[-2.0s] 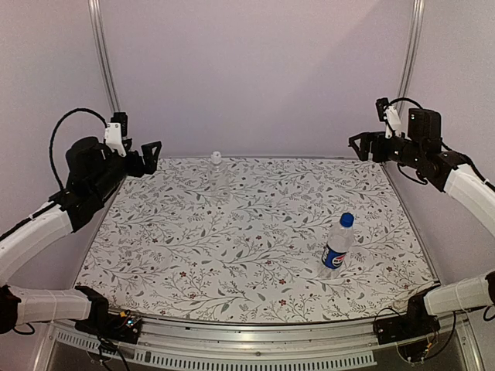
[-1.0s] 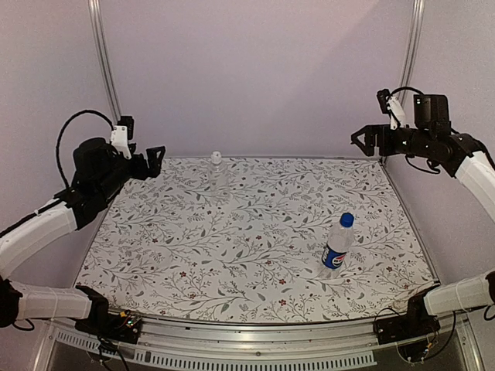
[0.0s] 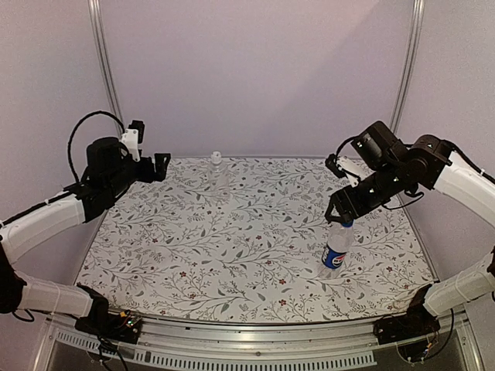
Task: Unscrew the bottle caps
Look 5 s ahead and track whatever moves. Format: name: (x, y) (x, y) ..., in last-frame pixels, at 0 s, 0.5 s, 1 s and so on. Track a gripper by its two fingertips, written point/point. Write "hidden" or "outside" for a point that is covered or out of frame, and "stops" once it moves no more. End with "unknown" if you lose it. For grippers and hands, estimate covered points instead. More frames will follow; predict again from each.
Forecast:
clear Pepsi bottle with blue label: (336, 249) (335, 249) (322, 240) (283, 213) (255, 194) (249, 193) (246, 192) (243, 190) stops
blue bottle cap: (347, 220) (348, 219) (337, 210) (304, 181) (283, 163) (276, 162) (266, 155) (256, 148) (246, 142) stops
robot's left gripper: (141, 153)/(169, 156) (141, 154)/(169, 158) (144, 152)/(172, 157) (189, 157)/(209, 175) (254, 181)/(260, 210) (256, 188)/(260, 212) (252, 191)/(256, 205) (245, 177)/(251, 188) (245, 180)/(250, 190) stops
robot's right gripper: (327, 217)/(346, 208) (339, 222)/(351, 216) (338, 216)/(346, 212) (295, 185)/(301, 180) (272, 169)/(277, 165) (266, 165)/(270, 161) (262, 165)/(266, 161) (245, 147)/(259, 135) (238, 130)/(246, 120) (237, 137)/(241, 130) (237, 143)/(240, 137)

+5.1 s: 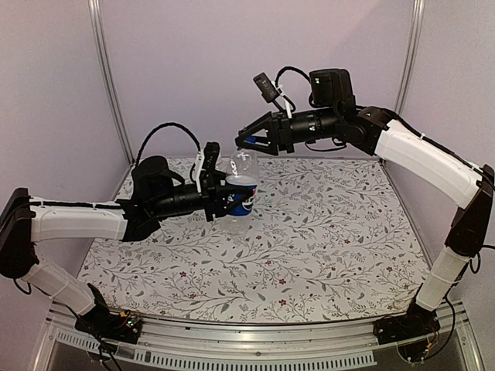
clear Pepsi bottle with blue label: (241, 189) (241, 191) (242, 199) (243, 211) (246, 193) (243, 188) (241, 185) (241, 185) (241, 185) (241, 186) (242, 191)
blue bottle cap: (247, 142) (248, 143) (250, 149) (254, 159) (258, 146) (255, 143) (253, 139) (253, 138) (253, 138) (253, 140) (254, 144)
robot's left gripper: (248, 182)/(252, 192) (248, 183)/(252, 192) (254, 197)/(253, 209) (256, 209)/(250, 220) (252, 183)/(257, 193) (249, 180)/(257, 190) (244, 177)/(253, 186) (244, 178)/(253, 186) (244, 178)/(253, 186) (244, 178)/(253, 186) (248, 184)/(255, 195)
robot's right gripper: (236, 143)/(239, 137) (236, 141)/(238, 138) (243, 155)/(240, 150) (248, 166)/(239, 157) (239, 133)/(246, 123) (235, 122)/(251, 121) (235, 136)/(248, 135) (237, 136)/(248, 135) (240, 132)/(249, 131) (241, 135)/(248, 134) (243, 143)/(246, 140)

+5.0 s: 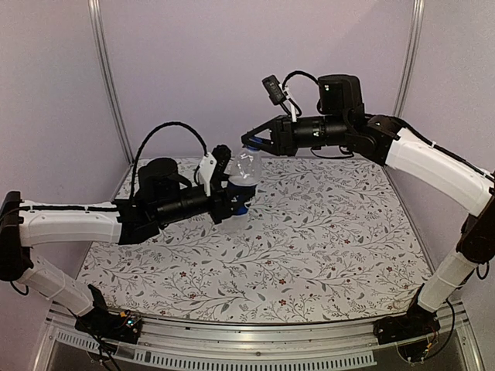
clear Pepsi bottle with blue label: (241, 189) (247, 209) (251, 204) (245, 194) (240, 185) (239, 186) (239, 188) (245, 194) stops
blue bottle cap: (254, 143) (254, 160) (261, 158) (255, 150) (249, 142) (250, 142) (251, 144) (256, 148) (261, 150) stops
robot's left gripper: (247, 183)/(255, 193) (258, 205)/(257, 220) (260, 199)/(262, 211) (248, 185)/(256, 193) (243, 181)/(252, 188) (242, 182)/(251, 189) (241, 183)/(250, 190) (249, 189)/(257, 198) (262, 203)/(263, 215) (258, 192)/(264, 201) (251, 189)/(259, 197)
robot's right gripper: (243, 141)/(247, 138) (249, 161)/(243, 154) (252, 157)/(243, 139) (248, 104)/(268, 103) (238, 128)/(260, 128) (235, 139)/(249, 138) (237, 143)/(244, 142) (243, 147)/(247, 144) (261, 160)/(256, 153) (260, 140)/(260, 130) (248, 125)/(265, 124)

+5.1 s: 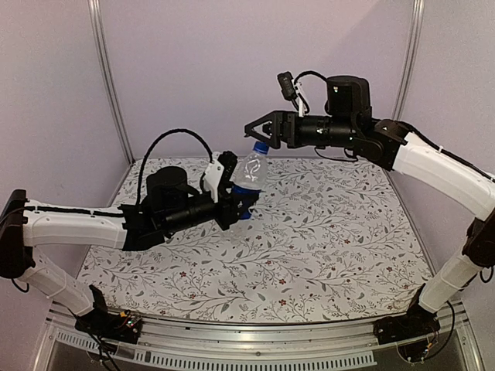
clear Pepsi bottle with blue label: (247, 192) (245, 191) (245, 191) (247, 193) (256, 212) (255, 210) (250, 198) (246, 191) (244, 191) (244, 191) (251, 201)
blue bottle cap: (261, 147) (259, 145) (259, 145) (259, 145) (263, 161) (263, 160) (260, 153) (256, 146) (254, 146) (254, 146) (261, 155)
robot's left gripper: (249, 188)/(258, 196) (247, 187)/(256, 195) (247, 187)/(256, 195) (252, 190)/(260, 198) (266, 210)/(267, 223) (265, 206)/(267, 218) (254, 195)/(261, 205) (249, 189)/(257, 197) (247, 188)/(256, 196) (246, 188)/(255, 196) (253, 191)/(261, 200)
robot's right gripper: (245, 130)/(262, 130) (245, 139)/(258, 139) (248, 141)/(255, 141) (249, 142)/(254, 141) (257, 159)/(251, 153) (260, 160)/(250, 146) (255, 129)/(266, 122) (244, 132)/(261, 131) (242, 140)/(254, 139) (243, 143)/(250, 142) (248, 146)/(252, 143)

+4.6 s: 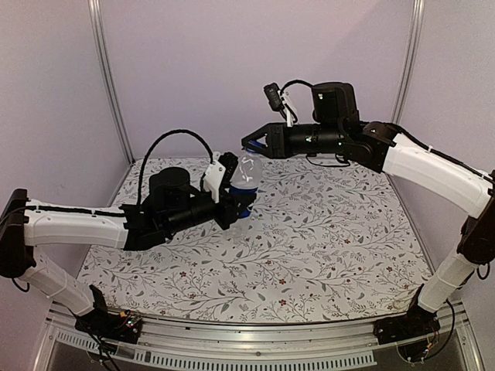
clear Pepsi bottle with blue label: (244, 191) (253, 205) (258, 216) (258, 214) (254, 203) (250, 194) stops
blue bottle cap: (254, 146) (264, 158) (269, 167) (270, 166) (266, 157) (262, 150) stops
robot's left gripper: (246, 188)/(255, 196) (259, 195)/(266, 205) (267, 216)/(268, 229) (266, 212)/(268, 224) (259, 198)/(265, 209) (253, 191)/(261, 201) (250, 190)/(259, 199) stops
robot's right gripper: (243, 143)/(249, 143) (253, 150)/(255, 145) (265, 169)/(260, 162) (264, 169)/(258, 158) (262, 155)/(264, 140) (260, 126)/(276, 126) (246, 142)/(260, 142) (247, 143)/(257, 143) (247, 143)/(256, 143) (247, 144)/(256, 144) (248, 147)/(254, 146)

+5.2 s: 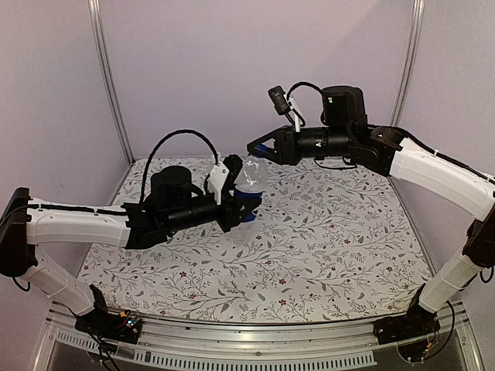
clear Pepsi bottle with blue label: (248, 194) (260, 219) (261, 219) (259, 209) (252, 197) (250, 193) (249, 192) (248, 192) (248, 192) (257, 207) (261, 222)
blue bottle cap: (259, 150) (270, 168) (272, 170) (272, 162) (264, 153) (261, 149) (259, 148) (258, 148) (259, 148) (264, 157) (272, 171)
robot's left gripper: (253, 192)/(261, 202) (270, 217)/(269, 230) (270, 221)/(268, 232) (267, 208)/(270, 218) (256, 195)/(263, 203) (252, 191)/(260, 199) (251, 192)/(259, 200) (250, 191)/(258, 199) (250, 191)/(258, 199) (265, 203)/(268, 215) (271, 224)/(268, 236)
robot's right gripper: (248, 149)/(253, 146) (266, 169)/(260, 162) (271, 174)/(264, 165) (270, 164)/(264, 145) (268, 123)/(283, 122) (249, 140)/(265, 140) (249, 143)/(260, 143) (249, 144)/(259, 144) (250, 146)/(256, 146) (258, 155)/(257, 149) (272, 174)/(264, 166)

